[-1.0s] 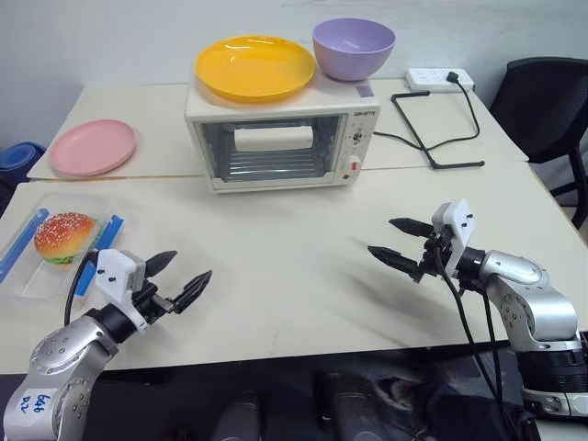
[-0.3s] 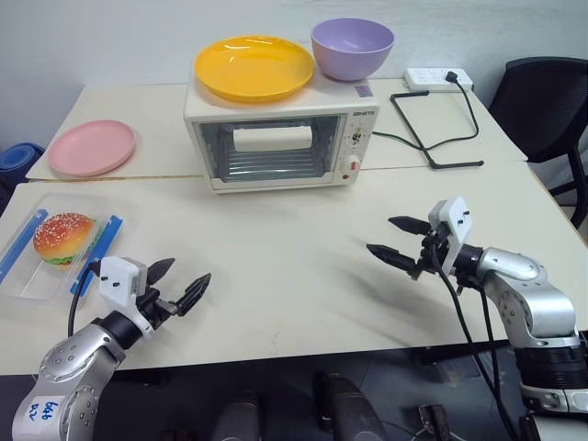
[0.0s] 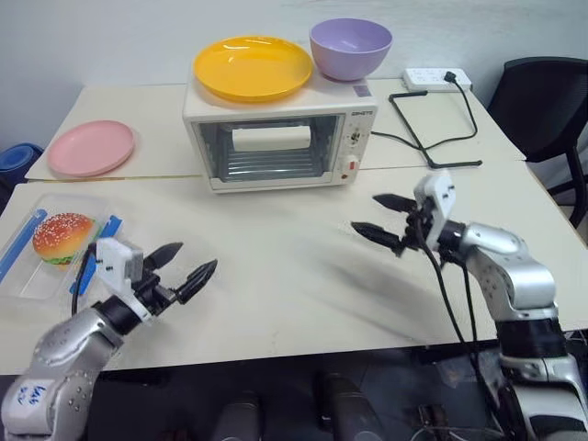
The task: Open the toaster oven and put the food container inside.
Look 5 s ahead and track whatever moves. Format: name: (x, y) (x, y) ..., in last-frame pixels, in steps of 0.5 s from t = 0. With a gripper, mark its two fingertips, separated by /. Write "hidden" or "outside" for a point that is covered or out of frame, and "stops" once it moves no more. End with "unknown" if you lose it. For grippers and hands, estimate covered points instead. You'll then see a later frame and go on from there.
glass toaster oven door with white handle: (272, 152) (272, 152) (271, 157) (271, 178) (278, 198) (277, 214) stops
clear food container with blue clips and burger: (55, 248) (55, 248) (55, 248) (55, 248) (55, 248) (55, 248) (55, 248) (55, 248) (55, 248) (81, 233) (113, 215)
left gripper: (183, 243)/(218, 260) (172, 164)/(210, 198) (169, 130)/(208, 160) (205, 142)/(208, 147) (220, 192)/(222, 196) (201, 254)/(204, 256) (164, 255)/(166, 259) (35, 272)/(40, 275) (14, 281)/(17, 285) (38, 259)/(42, 263) (68, 231)/(72, 236)
right gripper: (372, 197)/(350, 223) (318, 143)/(295, 170) (301, 155)/(281, 187) (303, 183)/(284, 215) (362, 215)/(345, 247) (362, 194)/(350, 237) (341, 177)/(327, 211) (332, 161)/(328, 209) (327, 164)/(324, 217) (343, 166)/(338, 217) (361, 171)/(353, 219)

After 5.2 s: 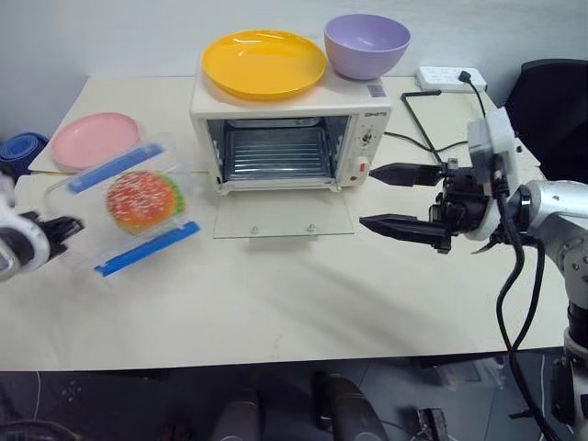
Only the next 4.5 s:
glass toaster oven door with white handle: (277, 214) (277, 214) (277, 214) (277, 214) (277, 214) (277, 214) (277, 214) (277, 213) (274, 199) (272, 152)
clear food container with blue clips and burger: (126, 208) (196, 197) (247, 195) (278, 195) (278, 179) (274, 151) (270, 146) (269, 151) stops
left gripper: (80, 220)/(84, 225) (146, 188)/(149, 196) (191, 170)/(194, 176) (222, 189)/(225, 194) (239, 214)/(242, 218) (247, 177)/(250, 182) (198, 169)/(209, 189) (146, 168)/(170, 212) (140, 166)/(166, 211) (125, 164)/(153, 206)
right gripper: (368, 173)/(359, 220) (378, 185)/(365, 225) (384, 194)/(370, 227) (361, 216)/(351, 235) (315, 219)/(314, 223) (313, 179)/(312, 183) (330, 201)/(329, 205) (336, 243)/(334, 246) (338, 209)/(334, 216) (421, 145)/(401, 175)

